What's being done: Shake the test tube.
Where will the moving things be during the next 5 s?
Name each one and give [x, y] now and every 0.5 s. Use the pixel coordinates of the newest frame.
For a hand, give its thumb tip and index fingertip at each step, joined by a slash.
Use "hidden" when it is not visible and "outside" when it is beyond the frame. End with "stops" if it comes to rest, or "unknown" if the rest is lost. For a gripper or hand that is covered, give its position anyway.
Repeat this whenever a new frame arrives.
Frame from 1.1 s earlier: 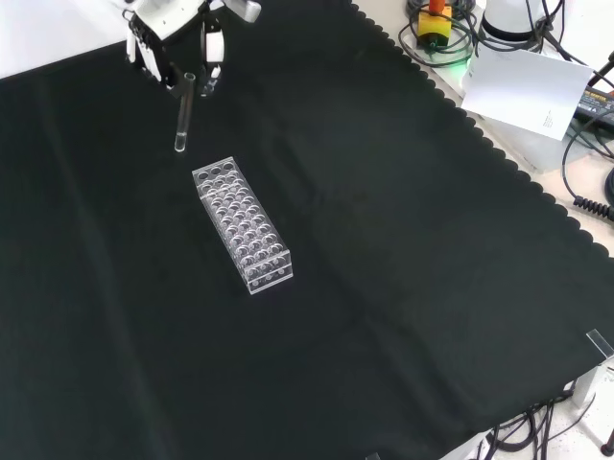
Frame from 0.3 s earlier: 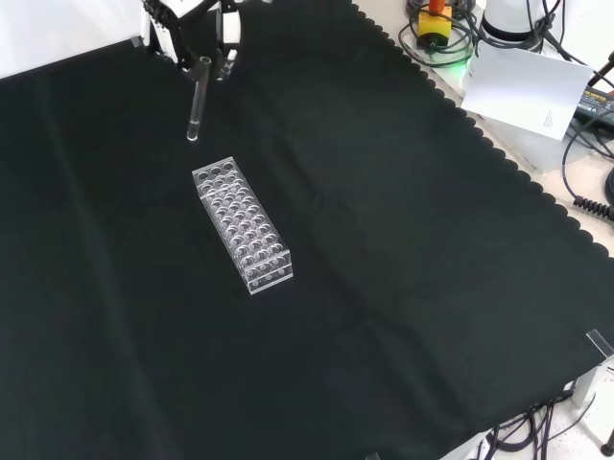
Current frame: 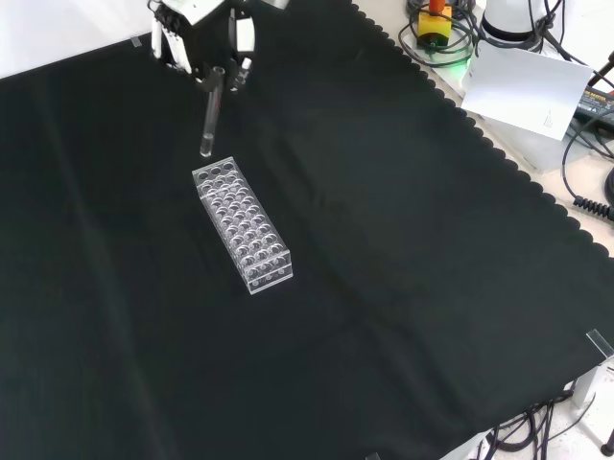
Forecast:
clear glass test tube: [212, 112] [228, 129] [210, 110] [183, 57] [189, 60] [212, 106] [209, 111] [194, 81] [194, 88] [194, 95] [202, 117]
white and black robot hand: [233, 88]/[208, 85] [249, 103]/[225, 102] [231, 87]/[206, 83] [203, 39]/[179, 34] [208, 43]/[183, 38] [230, 83]/[205, 81] [228, 88]/[203, 85] [211, 65]/[186, 60] [211, 70]/[186, 66] [211, 76]/[185, 73] [219, 94]/[193, 92]

